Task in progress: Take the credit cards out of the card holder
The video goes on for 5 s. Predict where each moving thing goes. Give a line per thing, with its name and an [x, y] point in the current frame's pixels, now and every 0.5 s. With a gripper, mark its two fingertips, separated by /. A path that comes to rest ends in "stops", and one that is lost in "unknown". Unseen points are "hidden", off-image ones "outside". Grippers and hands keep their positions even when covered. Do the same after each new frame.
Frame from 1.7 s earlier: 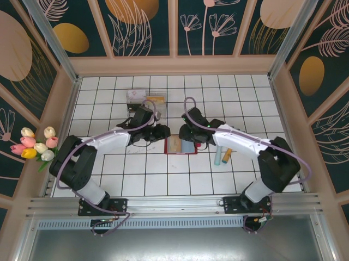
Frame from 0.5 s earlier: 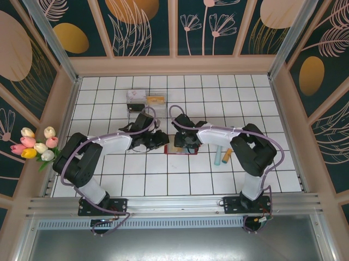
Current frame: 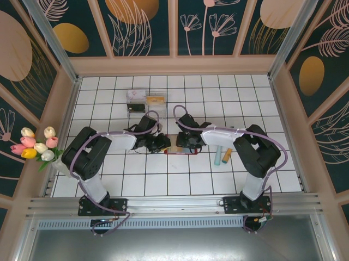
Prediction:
gold card with black stripe: [174, 144] [174, 144] [174, 144] [174, 144] [175, 144] [176, 144] [179, 143] [184, 143] [189, 145] stops
robot's left gripper: [168, 147]/[171, 146] [169, 147]/[171, 145] [169, 147]/[172, 146] [170, 148]/[173, 146] [169, 147]/[173, 146] [171, 148]/[175, 146] [178, 145]/[181, 144] [184, 143]/[187, 142] [180, 141]/[185, 139] [175, 144]/[182, 141] [182, 144]/[185, 143]
robot's right gripper: [180, 143]/[187, 143] [180, 143]/[187, 143] [181, 143]/[187, 143] [181, 143]/[187, 143] [181, 143]/[187, 143] [181, 143]/[187, 144] [185, 132]/[193, 134] [192, 131]/[201, 134] [193, 132]/[201, 135] [193, 139]/[197, 140] [193, 143]/[195, 144]

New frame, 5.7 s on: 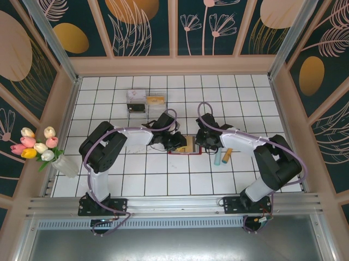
gold card with black stripe: [190, 145] [190, 145] [190, 145] [190, 145] [187, 141] [179, 129] [171, 117] [168, 104] [172, 94] [173, 96] [173, 99]
robot's left gripper: [184, 147]/[186, 146] [184, 143]/[185, 143] [183, 145]/[185, 144] [185, 145]/[187, 144] [185, 145]/[185, 145] [176, 141]/[176, 141] [163, 123]/[164, 122] [165, 102]/[165, 102] [168, 95]/[168, 95] [167, 99]/[167, 99] [152, 108]/[160, 99]
robot's right gripper: [200, 141]/[203, 142] [195, 140]/[198, 141] [195, 142]/[198, 143] [194, 142]/[197, 143] [195, 142]/[198, 143] [194, 141]/[197, 142] [183, 121]/[191, 124] [178, 102]/[185, 107] [179, 95]/[180, 98] [182, 98]/[182, 98] [187, 104]/[188, 104]

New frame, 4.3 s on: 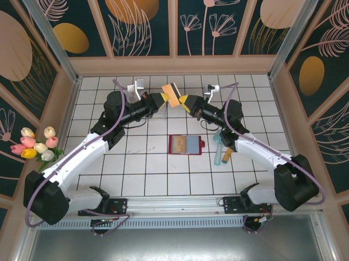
gold card with black stripe: [172, 95] [175, 99] [169, 98] [163, 98] [159, 97] [155, 97] [155, 99] stops
robot's left gripper: [167, 97]/[167, 97] [163, 106]/[167, 100] [139, 114]/[150, 103] [125, 120]/[138, 108] [121, 125]/[135, 114] [124, 124]/[137, 113] [127, 128]/[140, 117] [130, 130]/[142, 118] [132, 129]/[145, 118] [134, 131]/[146, 121] [144, 135]/[157, 127]
robot's right gripper: [181, 98]/[181, 99] [184, 101]/[184, 101] [188, 106]/[188, 106] [174, 101]/[175, 101] [164, 97]/[164, 96] [160, 94]/[160, 94] [160, 96]/[160, 96] [160, 95]/[160, 94] [160, 98]/[160, 94] [162, 94]/[164, 91] [177, 120]/[182, 118]

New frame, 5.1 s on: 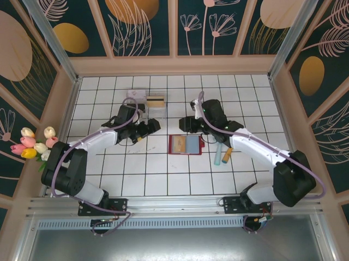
robot's left gripper: [145, 136]/[159, 128] [156, 140]/[167, 134] [172, 144]/[177, 142] [173, 143]/[175, 142] [172, 145]/[173, 145] stops
robot's right gripper: [179, 123]/[185, 121] [183, 140]/[188, 142] [185, 142]/[188, 144] [185, 144]/[187, 145] stops

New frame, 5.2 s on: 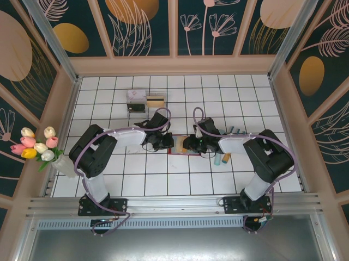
gold patterned credit card: [182, 144] [185, 138] [188, 131] [180, 116] [169, 103] [165, 97] [164, 92] [162, 90] [165, 92] [164, 97] [156, 97]
robot's left gripper: [171, 146]/[172, 146] [170, 146]/[171, 145] [171, 136]/[176, 135] [152, 110]/[164, 104] [159, 98]/[165, 92] [165, 93]/[166, 92] [163, 86]/[163, 86] [160, 83]/[160, 83] [152, 96]/[157, 87] [131, 121]/[142, 110] [130, 129]/[142, 117]
robot's right gripper: [183, 146]/[186, 146] [188, 143]/[188, 143] [194, 137]/[194, 137] [182, 114]/[183, 114] [172, 104]/[172, 104] [170, 101]/[170, 101] [163, 98]/[164, 99] [165, 93]/[165, 94] [168, 96]/[168, 97] [168, 98]/[168, 98] [159, 99]/[159, 98]

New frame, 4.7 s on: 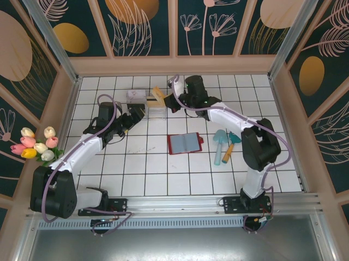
robot's left gripper: [130, 125]/[142, 114] [132, 131]/[144, 119] [132, 133]/[144, 122] [134, 135]/[146, 124] [135, 135]/[146, 124] [135, 136]/[147, 124] [135, 136]/[147, 124] [135, 139]/[146, 128] [135, 139]/[146, 127] [138, 138]/[150, 128] [156, 140]/[168, 131]
robot's right gripper: [163, 99]/[164, 99] [158, 100]/[158, 99] [159, 99]/[159, 98] [161, 99]/[161, 99] [161, 99]/[161, 99] [162, 100]/[162, 99] [162, 101]/[162, 101] [162, 101]/[162, 99] [161, 94]/[162, 91] [175, 102]/[179, 99] [186, 122]/[194, 123]

